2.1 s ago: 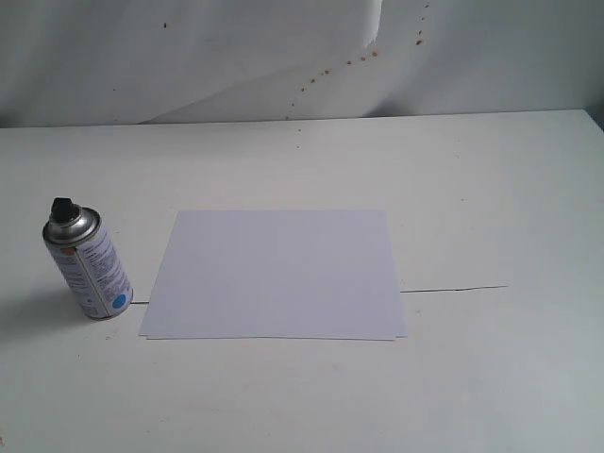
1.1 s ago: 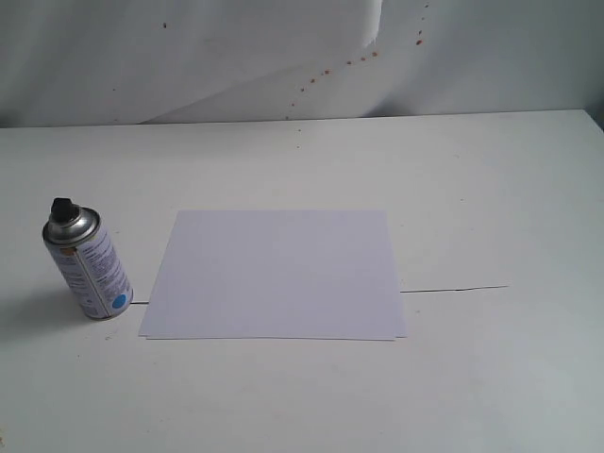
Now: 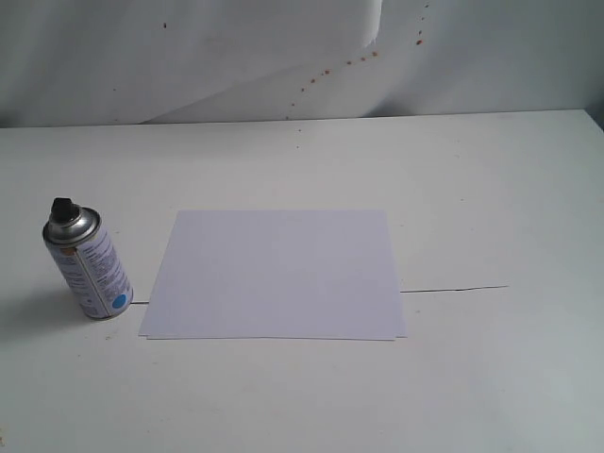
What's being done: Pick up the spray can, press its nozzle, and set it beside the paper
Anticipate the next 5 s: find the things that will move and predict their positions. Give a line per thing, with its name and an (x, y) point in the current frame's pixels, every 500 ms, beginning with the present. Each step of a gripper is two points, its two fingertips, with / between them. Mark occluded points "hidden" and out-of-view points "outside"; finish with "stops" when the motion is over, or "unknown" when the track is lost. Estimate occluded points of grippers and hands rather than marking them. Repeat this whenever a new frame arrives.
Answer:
left gripper: outside outside (18, 260)/(0, 241) (22, 271)/(0, 250) (23, 232)/(0, 214) (23, 244)/(0, 224) (84, 301)/(1, 273) (107, 308)/(12, 287) (94, 287)/(3, 278) (94, 281)/(0, 280) (96, 282)/(0, 277)

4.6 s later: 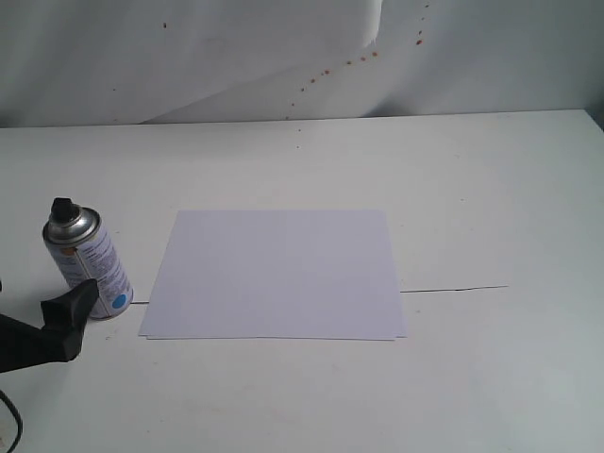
spray can: (89, 261) (89, 261) (89, 261) (89, 261) (89, 261) (89, 261) (89, 261) (89, 261) (84, 249) (78, 233) (100, 204)
left gripper: (95, 281)/(0, 281) (96, 281)/(0, 277) (102, 275)/(7, 270) (126, 260)/(37, 255) (136, 249)/(48, 245) (139, 249)/(53, 243) (141, 255)/(59, 245) (136, 253)/(62, 245) (130, 241)/(63, 237) (123, 227)/(64, 227) (140, 209)/(87, 206)

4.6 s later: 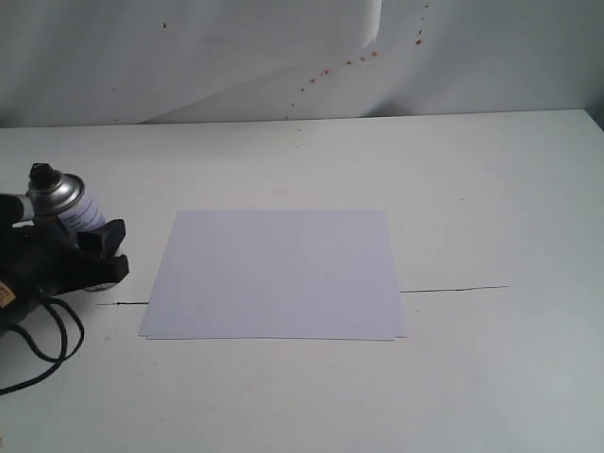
spray can: (76, 229) (106, 197) (127, 180) (142, 176) (156, 187) (177, 194) (206, 202) stops
left gripper: (122, 224)/(64, 225) (144, 205)/(92, 201) (158, 193)/(113, 185) (163, 187)/(126, 175) (176, 208)/(148, 183) (197, 212)/(173, 185) (223, 221)/(201, 193) (223, 226)/(201, 198) stops

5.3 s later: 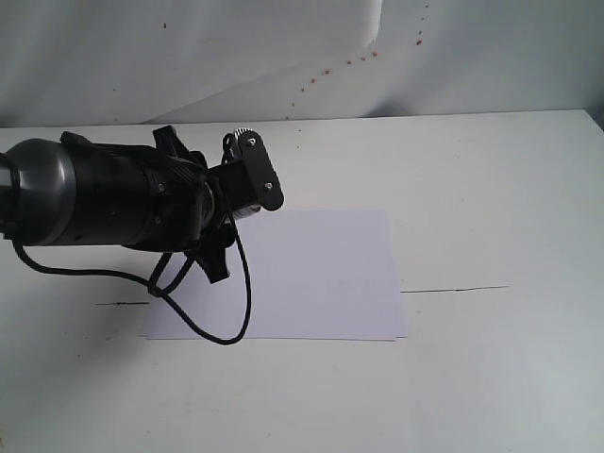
spray can: (208, 206) (208, 206) (208, 208) (203, 208) (205, 208) (204, 208) (203, 208) (203, 208) (203, 208) (209, 199) (226, 173)
left gripper: (229, 228)/(204, 197) (228, 228)/(204, 197) (227, 231)/(204, 199) (220, 233)/(199, 199) (225, 233)/(201, 199) (224, 233)/(201, 199) (221, 233)/(199, 199) (220, 233)/(199, 199) (220, 233)/(199, 199) (229, 223)/(203, 191) (257, 193)/(216, 167)
right gripper: outside (543, 87)/(538, 79) (385, 210)/(380, 200) (347, 164)/(343, 155) (308, 186)/(306, 176) (282, 197)/(279, 186) (268, 199)/(266, 188) (266, 199)/(264, 189) (307, 184)/(304, 173) (376, 165)/(372, 155) (477, 148)/(471, 141)

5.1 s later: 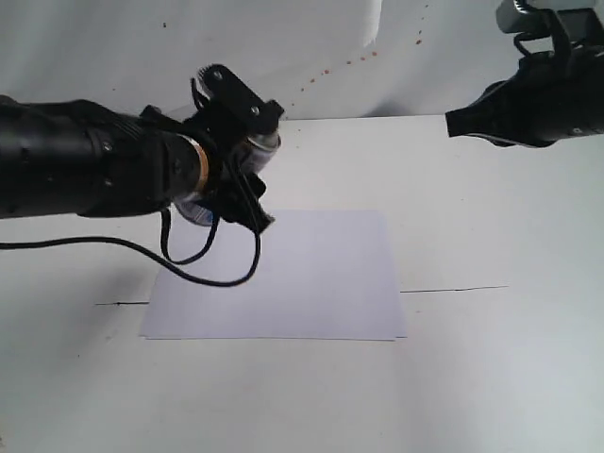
spray can: (229, 168) (185, 115) (140, 61) (62, 44) (58, 89) (94, 142) (110, 176) (111, 179) (112, 181) (112, 177) (116, 178)
left gripper: (262, 187)/(219, 162) (226, 123)/(172, 106) (190, 59)/(125, 51) (108, 31)/(42, 33) (99, 86)/(40, 86) (133, 147)/(77, 144) (146, 180)/(93, 177) (147, 182)/(94, 178) (148, 182)/(94, 178) (149, 177)/(94, 174) (150, 169)/(88, 166)

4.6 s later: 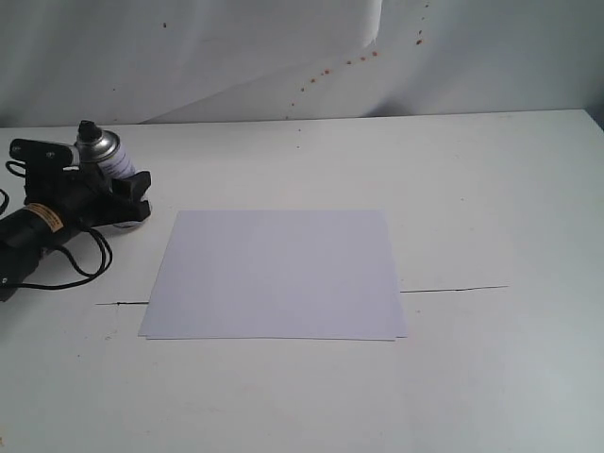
left gripper: (149, 176)/(94, 174) (150, 167)/(88, 165) (151, 161)/(83, 159) outside outside outside outside outside outside outside outside

